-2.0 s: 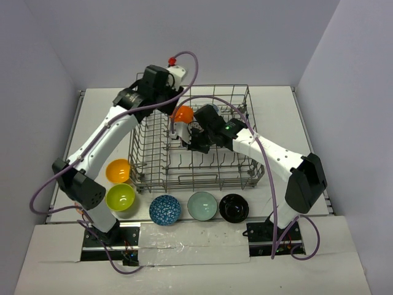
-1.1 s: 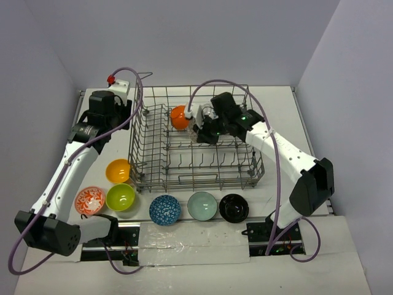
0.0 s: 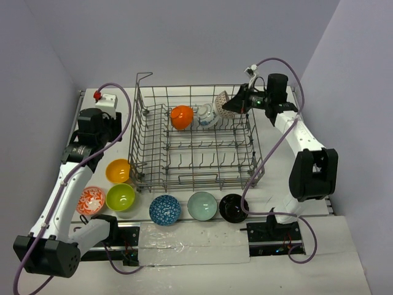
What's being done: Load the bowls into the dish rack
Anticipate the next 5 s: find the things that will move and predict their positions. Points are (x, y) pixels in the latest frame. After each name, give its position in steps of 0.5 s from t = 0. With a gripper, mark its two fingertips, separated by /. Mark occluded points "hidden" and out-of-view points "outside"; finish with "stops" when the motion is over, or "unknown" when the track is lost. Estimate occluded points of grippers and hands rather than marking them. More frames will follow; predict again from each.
robot's right gripper: (222, 106)/(222, 106) (223, 102)/(224, 102) (228, 102)/(229, 102) (231, 100)/(231, 101) (229, 100)/(230, 100) (232, 101)/(232, 101) (233, 102)/(233, 102) (232, 102)/(232, 102) (231, 101)/(231, 101) (227, 103)/(227, 103) (227, 103)/(227, 103)

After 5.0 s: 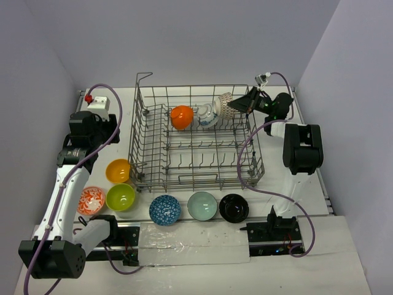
brown and white patterned bowl: (224, 106) (225, 106) (226, 106) (227, 105) (229, 105) (231, 105) (232, 106) (233, 109) (234, 112) (235, 116) (235, 116)
robot's right gripper: (227, 103)/(227, 103) (228, 103)/(228, 104) (231, 103)/(231, 103) (233, 103)/(233, 103) (235, 103)/(235, 103) (239, 105)/(239, 105) (240, 106)/(240, 106) (242, 108)/(242, 108) (243, 110)/(243, 110) (248, 106)/(250, 107) (248, 106)/(250, 107)

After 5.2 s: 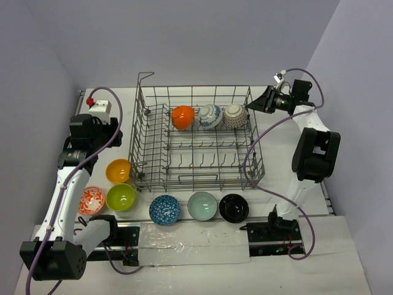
robot's left gripper: (110, 133)/(122, 134) (105, 132)/(118, 132) (101, 131)/(115, 131) (98, 131)/(112, 131) (92, 133)/(105, 132) (89, 135)/(103, 133) (89, 134)/(103, 133) (90, 135)/(103, 133) (89, 135)/(103, 134) (91, 135)/(104, 134) (92, 131)/(105, 130)
robot's right gripper: (248, 106)/(250, 107) (247, 101)/(255, 101) (244, 100)/(259, 94) (251, 124)/(272, 120) (265, 132)/(286, 135) (261, 129)/(282, 132) (258, 125)/(278, 128) (255, 125)/(276, 127) (252, 126)/(272, 126) stops

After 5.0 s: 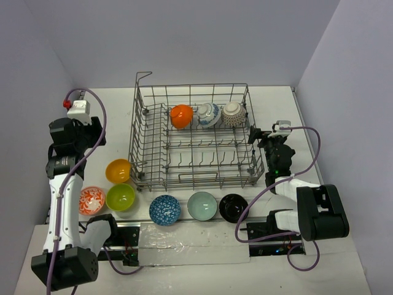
robot's left gripper: (91, 132)/(105, 131) (93, 126)/(106, 126) (94, 125)/(107, 126) (95, 124)/(108, 125) stops

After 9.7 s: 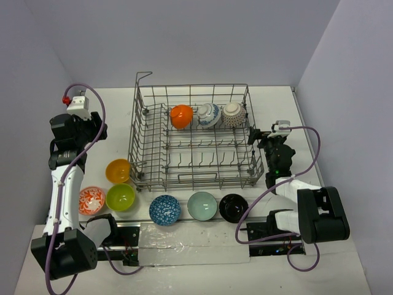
robot's left gripper: (94, 126)/(106, 125) (93, 126)/(106, 125) (94, 128)/(106, 126) (94, 128)/(106, 127) (93, 132)/(106, 131) (99, 148)/(107, 149) (100, 160)/(109, 162) (105, 168)/(112, 169) (106, 169)/(112, 170) stops
robot's right gripper: (251, 127)/(271, 126) (250, 130)/(270, 129) (250, 124)/(271, 121) (253, 113)/(275, 109) (256, 120)/(279, 115) (252, 136)/(274, 128) (253, 138)/(274, 131) stops

